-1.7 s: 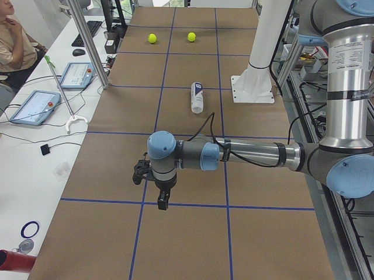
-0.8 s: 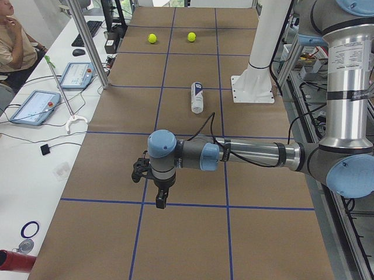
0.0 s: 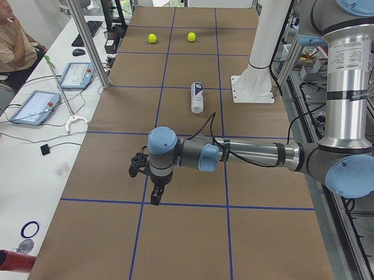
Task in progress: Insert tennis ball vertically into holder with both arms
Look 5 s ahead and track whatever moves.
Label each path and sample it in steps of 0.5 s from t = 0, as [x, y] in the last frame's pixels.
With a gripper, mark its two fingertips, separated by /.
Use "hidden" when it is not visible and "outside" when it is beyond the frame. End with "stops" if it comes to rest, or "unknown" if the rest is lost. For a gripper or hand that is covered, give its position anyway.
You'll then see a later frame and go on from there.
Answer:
robot's left gripper: [157, 202]/[164, 182] [150, 196]/[158, 177] [136, 189]/[147, 171] [128, 185]/[141, 168] [124, 161]/[139, 148] [127, 125]/[145, 119] [140, 100]/[157, 97] [158, 84]/[173, 81] [171, 79]/[185, 76] [175, 79]/[189, 77] [178, 77]/[192, 76]

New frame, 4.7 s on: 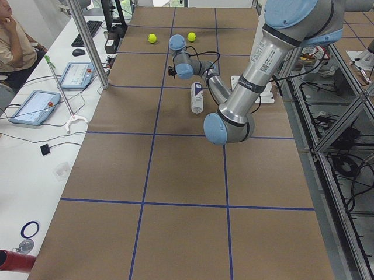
clear tennis ball can: [197, 97] [197, 97] [197, 97] [197, 97] [197, 97] [197, 97] [197, 97] [196, 97] [197, 96] [197, 95] [196, 81]
robot's left gripper: [175, 78]/[189, 76] [181, 80]/[195, 79] [187, 83]/[200, 82] [190, 83]/[203, 84] [190, 84]/[203, 85] [189, 86]/[202, 86] [190, 88]/[202, 88] [190, 89]/[202, 90] [190, 90]/[202, 90] [191, 88]/[202, 89] [191, 76]/[202, 76]

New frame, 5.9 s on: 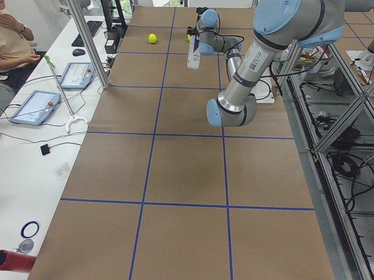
clear tennis ball can: [194, 51] [186, 48] [179, 46] [174, 54] [169, 63] [165, 70] [166, 73] [167, 76] stops
robot's left gripper: [191, 35]/[201, 38] [185, 27]/[196, 29] [175, 31]/[186, 32] [165, 45]/[176, 42] [161, 55]/[171, 51] [157, 61]/[167, 57] [159, 66]/[169, 61] stops
robot's right gripper: [182, 5]/outside [182, 5]/outside [182, 5]/outside [182, 4]/outside [182, 4]/outside [182, 4]/outside [182, 4]/outside [182, 4]/outside [182, 4]/outside [180, 5]/[180, 1] [181, 17]/[182, 13]

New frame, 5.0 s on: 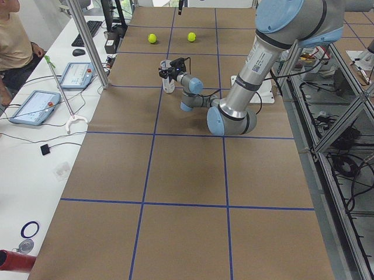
yellow tennis ball: [192, 37] [192, 37] [192, 37] [192, 37] [191, 37] [188, 36] [184, 36] [180, 36] [174, 39] [170, 43] [167, 47]
robot's right gripper: [181, 17]/[182, 14] [185, 30]/[187, 25] [190, 36]/[191, 30] [192, 38]/[193, 32] [192, 39]/[193, 33] [192, 40]/[192, 35] [187, 38]/[188, 34] [179, 38]/[180, 35] [169, 40]/[172, 38] [168, 42]/[171, 40] [163, 49]/[168, 46]

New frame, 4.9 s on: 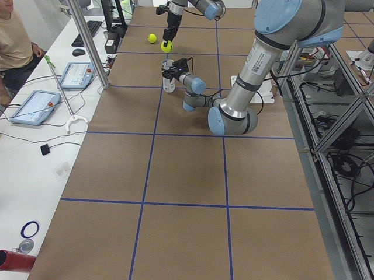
yellow tennis ball: [167, 46] [167, 50] [167, 54] [166, 61] [166, 73] [166, 85] stops
robot's right gripper: [165, 46]/[169, 44] [161, 54]/[166, 51] [162, 56]/[167, 53] [165, 57]/[169, 53] [165, 57]/[171, 52] [165, 56]/[171, 50] [160, 47]/[165, 41] [156, 41]/[160, 35] [152, 30]/[154, 24] [147, 29]/[147, 23] [150, 34]/[149, 28]

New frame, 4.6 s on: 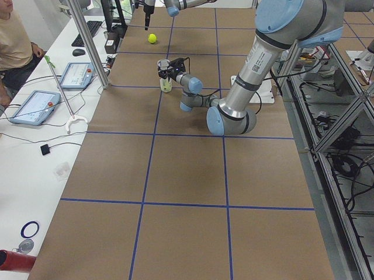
yellow tennis ball: [152, 38] [152, 38] [152, 38] [152, 38] [152, 39] [149, 41] [153, 43] [160, 46] [166, 49] [168, 52] [167, 62]
robot's right gripper: [147, 30]/[147, 24] [150, 35]/[150, 29] [151, 38]/[151, 32] [153, 42]/[153, 36] [152, 43]/[152, 38] [148, 45]/[149, 41] [148, 50]/[150, 48] [157, 49]/[160, 48] [165, 55]/[169, 52] [165, 57]/[169, 53] [162, 59]/[166, 55]

